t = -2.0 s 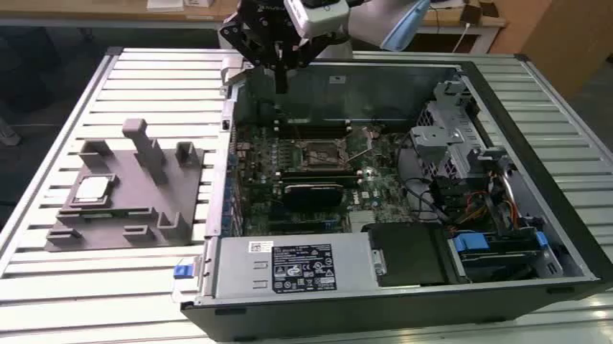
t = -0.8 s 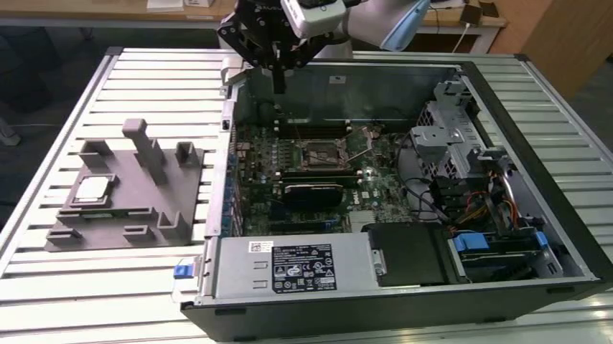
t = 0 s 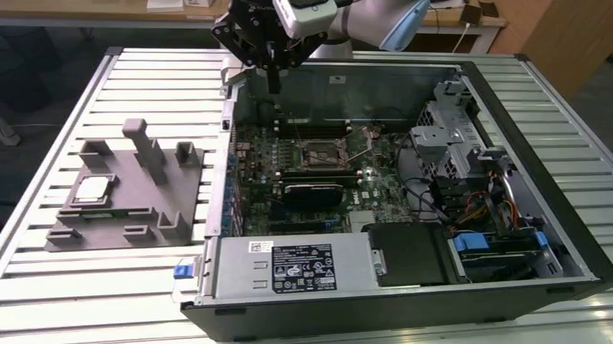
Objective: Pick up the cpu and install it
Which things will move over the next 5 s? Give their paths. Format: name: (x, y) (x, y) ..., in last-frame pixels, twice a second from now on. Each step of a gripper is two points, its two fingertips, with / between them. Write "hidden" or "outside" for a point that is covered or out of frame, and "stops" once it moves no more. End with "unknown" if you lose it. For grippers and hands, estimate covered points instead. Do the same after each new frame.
gripper: (278, 99)/(277, 99) (274, 99)/(274, 99) (271, 98)/(271, 98) (267, 98)/(266, 98) (263, 99)/(262, 99) (258, 99)/(258, 99) (254, 99)/(253, 99) (249, 99)/(248, 99) (243, 99)/(242, 99) (236, 99)/(235, 99) (229, 99)/(229, 99)

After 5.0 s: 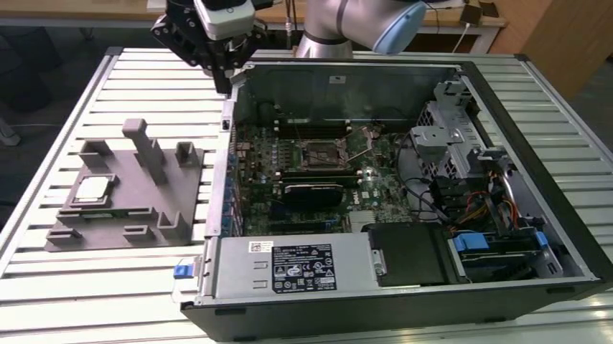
gripper: (229, 99)/(229, 99) (222, 98)/(221, 98) (215, 98)/(214, 98) (209, 98)/(208, 98) (203, 98)/(202, 98) (196, 98)/(196, 98) (190, 99)/(190, 99) (183, 100)/(183, 100) (175, 101)/(175, 101) (166, 103)/(166, 103) (157, 104)/(157, 104)

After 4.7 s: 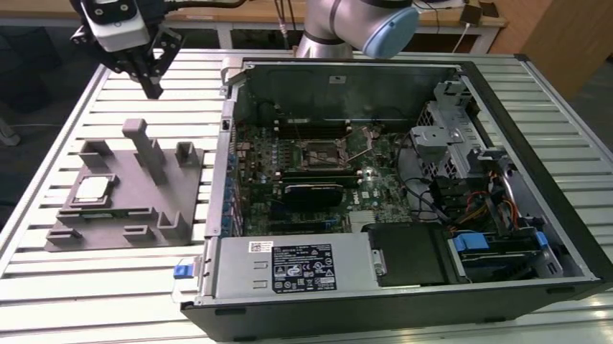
gripper: (163, 104)/(162, 104) (154, 105)/(154, 105) (145, 106)/(145, 106) (136, 107)/(136, 107) (127, 108)/(127, 108) (119, 110)/(118, 110) (112, 112)/(112, 112) (110, 115)/(109, 115) (108, 118)/(107, 118) (106, 121)/(106, 121) (105, 124)/(104, 124)

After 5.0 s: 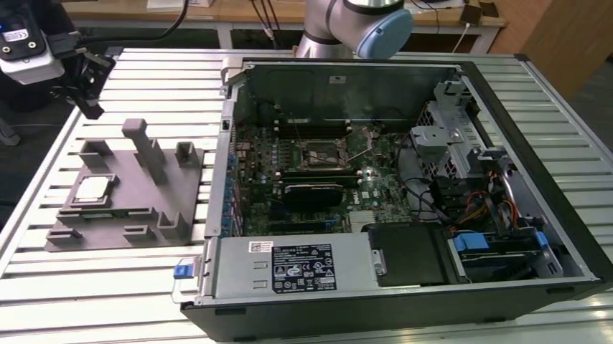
gripper: (105, 124)/(104, 124) (104, 128)/(103, 128) (102, 131)/(102, 131) (102, 134)/(101, 134) (101, 137)/(101, 137) (100, 139)/(100, 139) (98, 140)/(98, 140) stops

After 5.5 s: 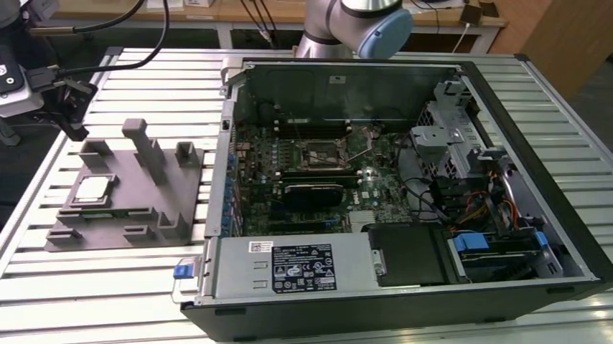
gripper: (90, 144)/(90, 144) (87, 146)/(87, 146) (85, 148)/(84, 148) (85, 152)/(85, 152) (85, 155)/(85, 155) (85, 157)/(85, 157) (84, 159)/(84, 159) (85, 162)/(85, 162) (86, 165)/(86, 165) stops

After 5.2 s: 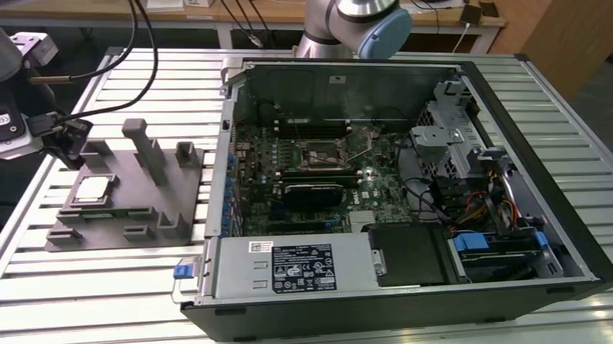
gripper: (88, 171)/(87, 171) (89, 173)/(89, 173) (91, 175)/(90, 175) (92, 177)/(92, 177) (94, 180)/(94, 180) (96, 182)/(95, 182) (98, 183)/(98, 183) (99, 186)/(99, 186) stops

